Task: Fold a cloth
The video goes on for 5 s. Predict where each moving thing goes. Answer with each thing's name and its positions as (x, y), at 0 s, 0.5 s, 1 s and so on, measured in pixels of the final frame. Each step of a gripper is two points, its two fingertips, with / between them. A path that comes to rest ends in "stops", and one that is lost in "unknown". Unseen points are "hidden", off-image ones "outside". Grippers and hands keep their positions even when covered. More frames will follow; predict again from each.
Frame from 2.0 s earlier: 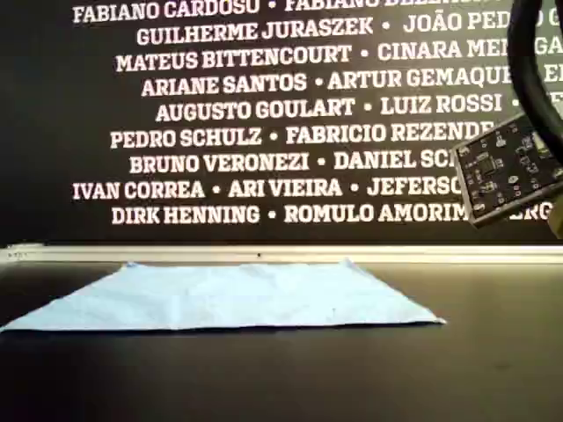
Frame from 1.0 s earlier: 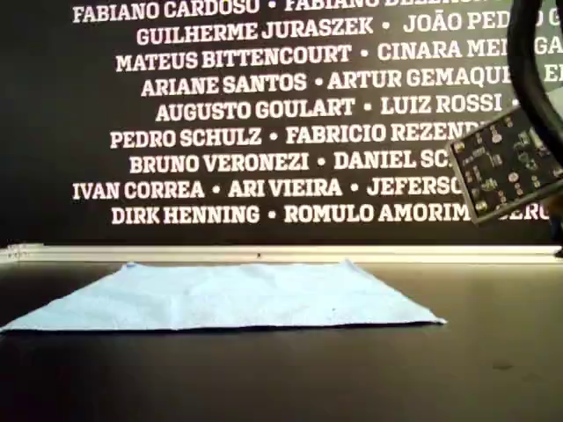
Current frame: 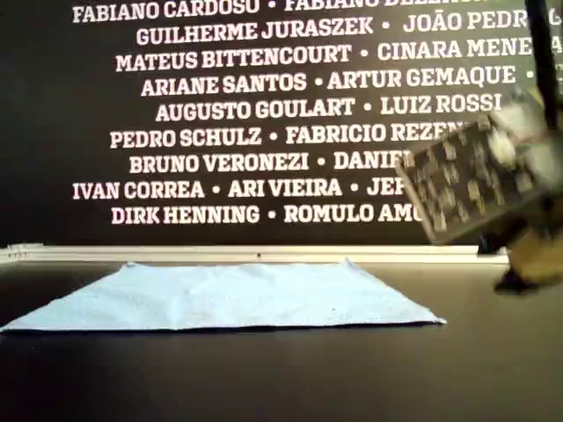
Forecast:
light blue cloth: (230, 297) (230, 297) (230, 297) (230, 297) (230, 297) (230, 297) (230, 297) (230, 297) (232, 297) (242, 297) (246, 303)
left gripper: outside (0, 292)/(26, 253) (0, 325)/(28, 297) (0, 332)/(29, 295) (8, 327)/(42, 295) (25, 323)/(55, 292) (35, 322)/(59, 292) (40, 321)/(53, 301) (44, 320)/(49, 308) (44, 320)/(49, 308) (21, 324)/(28, 311)
right gripper: (498, 290)/(481, 251) (459, 302)/(438, 267) (440, 321)/(417, 281) (422, 336)/(404, 300) (414, 327)/(397, 294) (408, 320)/(392, 289) (405, 316)/(390, 288) (405, 316)/(394, 293) (406, 316)/(399, 298) (412, 318)/(406, 299) (422, 334)/(415, 313)

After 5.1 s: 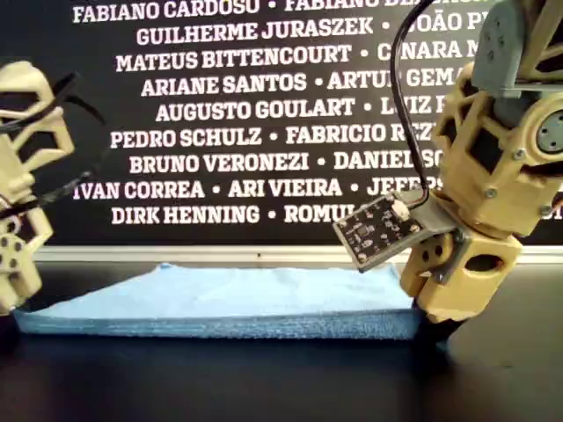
light blue cloth: (246, 304) (248, 295) (249, 285) (241, 267) (248, 270) (256, 269) (263, 267) (263, 268) (262, 270) (257, 280) (257, 280)
left gripper: (16, 325)/(23, 311) (43, 295)/(49, 285) (70, 266)/(75, 259) (90, 237)/(95, 231) (133, 231)/(139, 225) (145, 234)/(150, 228) (153, 237)/(159, 232) (149, 239)/(155, 230) (145, 241)/(152, 226) outside outside
right gripper: (423, 338)/(416, 316) (417, 293)/(411, 277) (410, 249)/(405, 238) (394, 235)/(389, 227) (381, 229)/(377, 222) (387, 232)/(383, 225) (394, 235)/(390, 229) (393, 236)/(389, 227) (392, 237)/(387, 223) outside outside

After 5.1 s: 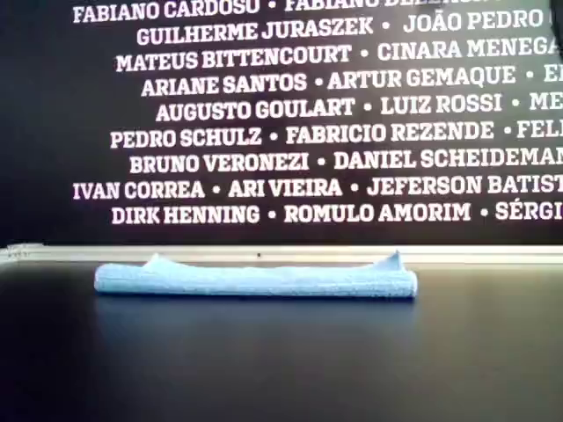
left gripper: outside outside outside outside outside outside outside outside (38, 310)/(67, 260) (70, 304)/(93, 256) (102, 299)/(120, 251)
right gripper: outside outside outside (515, 186)/(500, 142) (521, 203)/(506, 159) (519, 237)/(502, 194) (486, 285)/(467, 239) (412, 325)/(398, 278) (395, 313)/(384, 271) (393, 308)/(383, 266) (391, 303)/(381, 262)

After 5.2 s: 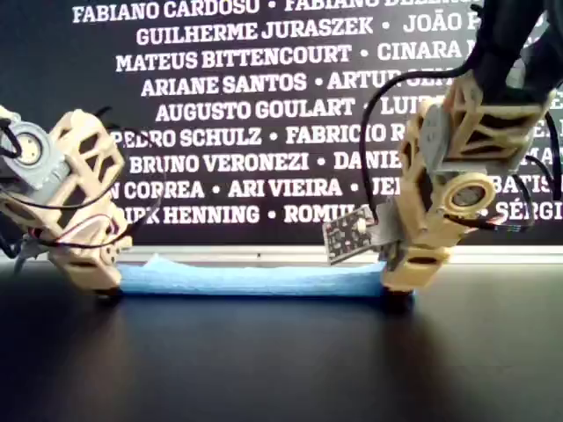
light blue cloth: (257, 280) (257, 280) (257, 280) (257, 280) (257, 280) (252, 281) (246, 282) (242, 282) (233, 276) (226, 295) (219, 307)
left gripper: (114, 296)/(130, 250) (119, 295)/(134, 250) (122, 294)/(136, 254) (122, 294)/(132, 273) (122, 294)/(130, 283) (108, 296)/(115, 287) (90, 299)/(98, 290) (76, 298)/(83, 290) (47, 282)/(53, 274) (25, 307)/(32, 297) (6, 327)/(13, 314)
right gripper: (390, 302)/(381, 260) (390, 302)/(381, 262) (386, 298)/(378, 263) (385, 297)/(379, 273) (382, 297)/(378, 283) (380, 293)/(376, 282) (377, 287)/(373, 278) (386, 280)/(382, 270) (394, 270)/(390, 259) (404, 288)/(399, 276) (399, 306)/(393, 293)

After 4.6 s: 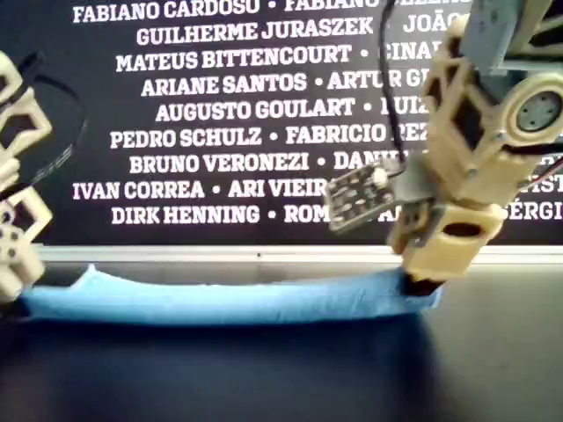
light blue cloth: (225, 301) (217, 309) stops
left gripper: (21, 315)/(28, 303) (2, 331)/(9, 316) outside outside outside outside outside outside outside outside outside
right gripper: (406, 294)/(401, 281) (397, 309)/(391, 295) (409, 276)/(401, 250) (422, 242)/(411, 204) (503, 181)/(489, 144) (492, 204)/(477, 165) (453, 311)/(436, 263) (448, 336)/(431, 293) (435, 342)/(417, 303) (408, 341)/(387, 305) (409, 341)/(393, 314)

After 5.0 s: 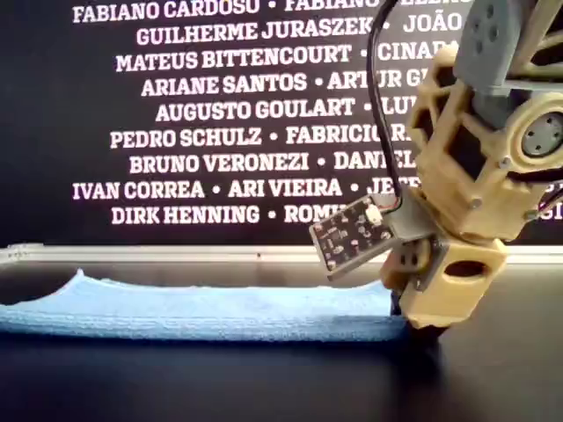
light blue cloth: (220, 311) (218, 311) (218, 311) (207, 303) (192, 293) (138, 295) (118, 299) (111, 303) stops
right gripper: (409, 341)/(393, 314) (398, 338)/(387, 308) (396, 337)/(391, 321) (339, 276)/(334, 264) (239, 233)/(235, 224) (106, 228)/(101, 220) (60, 253)/(55, 245) (44, 251)/(43, 230) (183, 155)/(179, 133) (350, 49)/(345, 28) (487, 89)/(472, 61)

